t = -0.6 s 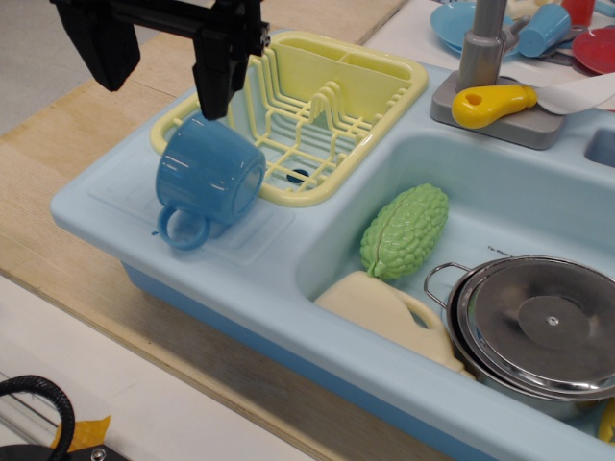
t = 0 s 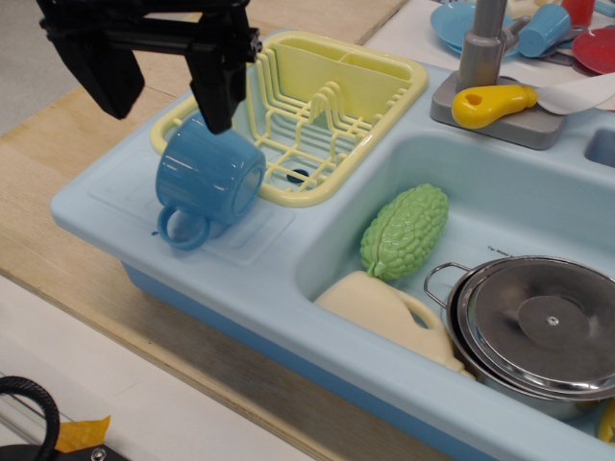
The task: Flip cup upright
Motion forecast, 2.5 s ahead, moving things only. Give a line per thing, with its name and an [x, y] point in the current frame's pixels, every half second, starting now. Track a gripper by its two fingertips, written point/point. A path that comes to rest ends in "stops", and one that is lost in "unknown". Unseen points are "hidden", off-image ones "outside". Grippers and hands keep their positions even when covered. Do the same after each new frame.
blue plastic cup: [208, 177] [208, 177] [208, 177] [201, 177] [180, 175] [157, 176]
black robot gripper: [122, 116]/[220, 132] [132, 142]/[222, 148] [142, 163]/[227, 164] [163, 177]/[240, 176] [182, 177]/[229, 182] [179, 176]/[238, 187]

